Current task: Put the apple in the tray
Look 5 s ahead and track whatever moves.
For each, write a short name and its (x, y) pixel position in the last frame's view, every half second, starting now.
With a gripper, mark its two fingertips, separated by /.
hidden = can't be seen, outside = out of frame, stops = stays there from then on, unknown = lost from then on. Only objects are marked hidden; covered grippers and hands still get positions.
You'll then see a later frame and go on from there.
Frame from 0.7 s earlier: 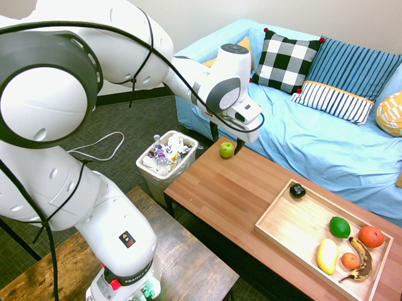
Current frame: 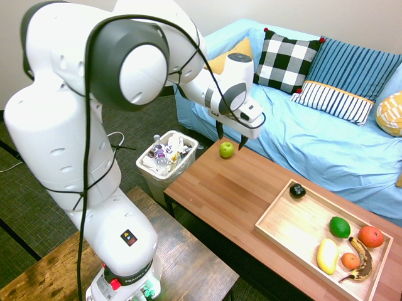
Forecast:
green apple: (227, 150) (227, 150) (227, 150) (227, 150) (226, 150) (236, 149) (257, 147) (284, 163) (306, 189) (304, 208) (300, 219)
gripper: (240, 147)/(224, 137) (236, 137)/(221, 129) (235, 141)/(222, 133) (235, 149)/(222, 141) (233, 154)/(221, 145) (232, 152)/(223, 145) (258, 143)/(247, 137) (290, 169)/(279, 159) (312, 196)/(301, 183) (304, 218)/(294, 204) (302, 227)/(293, 213)

